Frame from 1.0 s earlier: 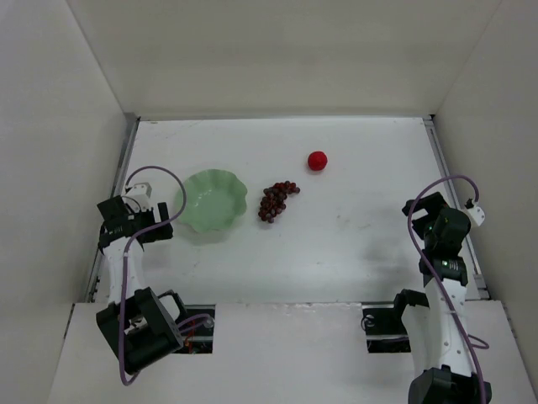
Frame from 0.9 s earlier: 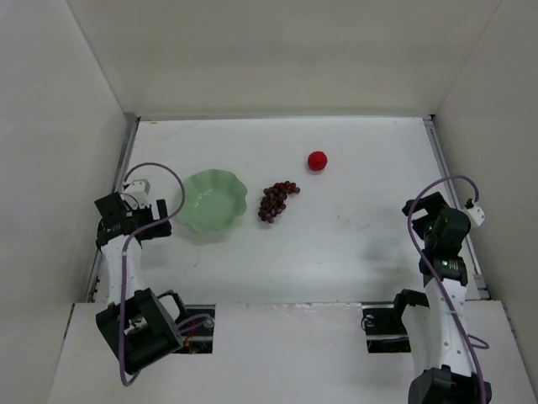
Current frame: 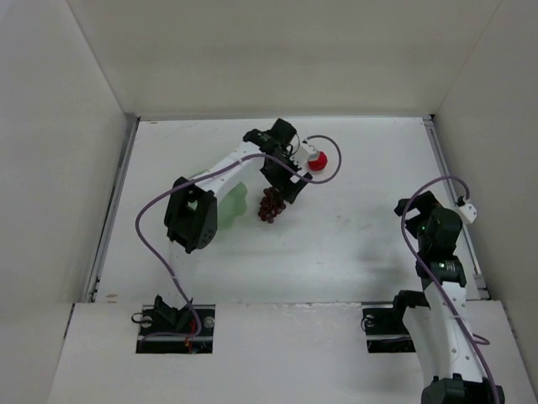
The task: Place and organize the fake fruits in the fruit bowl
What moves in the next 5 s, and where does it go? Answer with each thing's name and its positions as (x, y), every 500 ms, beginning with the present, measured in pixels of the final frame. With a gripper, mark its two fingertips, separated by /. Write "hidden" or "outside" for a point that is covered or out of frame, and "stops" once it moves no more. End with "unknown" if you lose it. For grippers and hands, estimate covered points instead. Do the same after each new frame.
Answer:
dark red grape bunch: (277, 200) (273, 199) (261, 152) (220, 196) (216, 200) hidden (216, 200) stops
red apple: (317, 161) (317, 161) (317, 161) (317, 161) (317, 161) (317, 161) (317, 161) (298, 153) (265, 141) hidden (190, 199)
robot's left gripper: (276, 182)/(292, 201) (265, 206)/(275, 214) (262, 160)/(268, 166) (204, 177)/(225, 191) (242, 121)/(267, 140) (312, 153)/(330, 171) (315, 145)/(333, 163) (311, 155)/(322, 166) (230, 137)/(245, 151) (181, 200)/(198, 213) (154, 164)/(183, 180)
robot's right gripper: (402, 200)/(420, 221) (396, 204)/(415, 224) (395, 203)/(415, 223) (389, 201)/(408, 221) (389, 198)/(408, 218) (402, 200)/(420, 221) (401, 206)/(419, 228) (400, 207)/(420, 228) (395, 206)/(414, 227) (384, 202)/(403, 221) (388, 199)/(407, 218)

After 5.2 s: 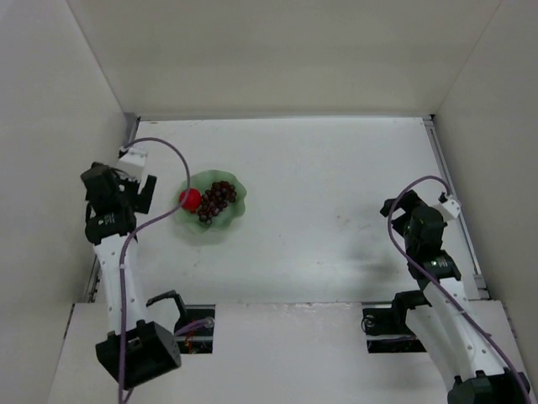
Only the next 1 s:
robot's left gripper: (104, 186)/(140, 195) (105, 252)/(141, 251) (104, 252)/(140, 251)
robot's right gripper: (389, 200)/(409, 219) (392, 192)/(412, 212) (392, 181)/(412, 201)

